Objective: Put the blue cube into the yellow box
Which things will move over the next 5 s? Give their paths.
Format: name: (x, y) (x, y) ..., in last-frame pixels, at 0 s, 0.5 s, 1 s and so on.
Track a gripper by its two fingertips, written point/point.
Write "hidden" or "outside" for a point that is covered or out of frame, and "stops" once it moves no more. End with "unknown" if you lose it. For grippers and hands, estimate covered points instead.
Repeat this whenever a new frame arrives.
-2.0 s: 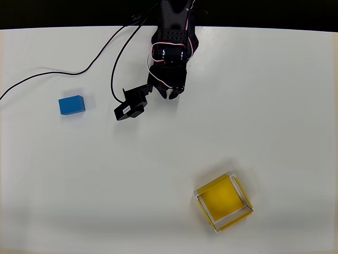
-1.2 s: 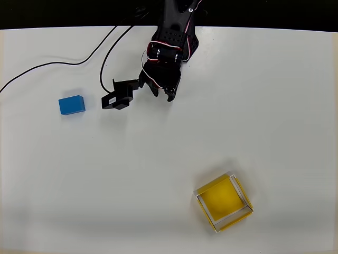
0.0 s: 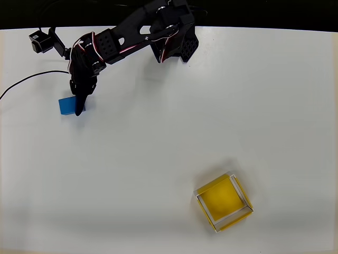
blue cube: (72, 105) (72, 105) (72, 105) (72, 105) (72, 105) (72, 105) (71, 105) (66, 117) (59, 137) (115, 185) (169, 207)
gripper: (73, 84)/(75, 113) (64, 87)/(64, 114) (63, 89)/(61, 118) (70, 96)/(70, 123) (76, 96)/(76, 117) (74, 96)/(75, 114) (71, 98)/(72, 111) (66, 100)/(68, 113) (57, 134)/(64, 147) (112, 193)/(129, 200) (160, 215)/(179, 217)

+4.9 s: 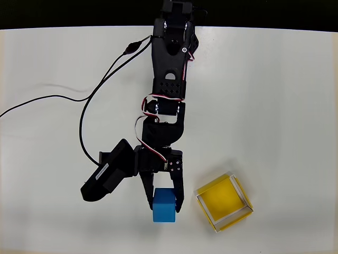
blue cube: (164, 205) (190, 216) (216, 226) (223, 218) (224, 211) (225, 206) (236, 202) stops
gripper: (153, 213)/(172, 215) (178, 232)/(196, 233) (207, 234)/(224, 232) (221, 227)/(237, 225) (217, 214)/(232, 214) (215, 210)/(230, 210) (215, 212)/(236, 209) (201, 220)/(211, 218) (173, 183)/(173, 183) (164, 146)/(164, 146) (163, 122)/(163, 122)

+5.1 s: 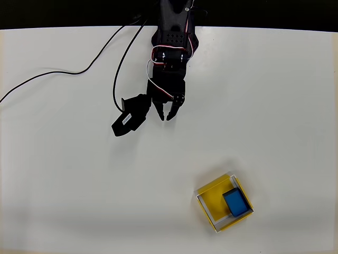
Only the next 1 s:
gripper: (164, 120)/(164, 120) (165, 98)/(165, 98) (164, 98)/(164, 98)

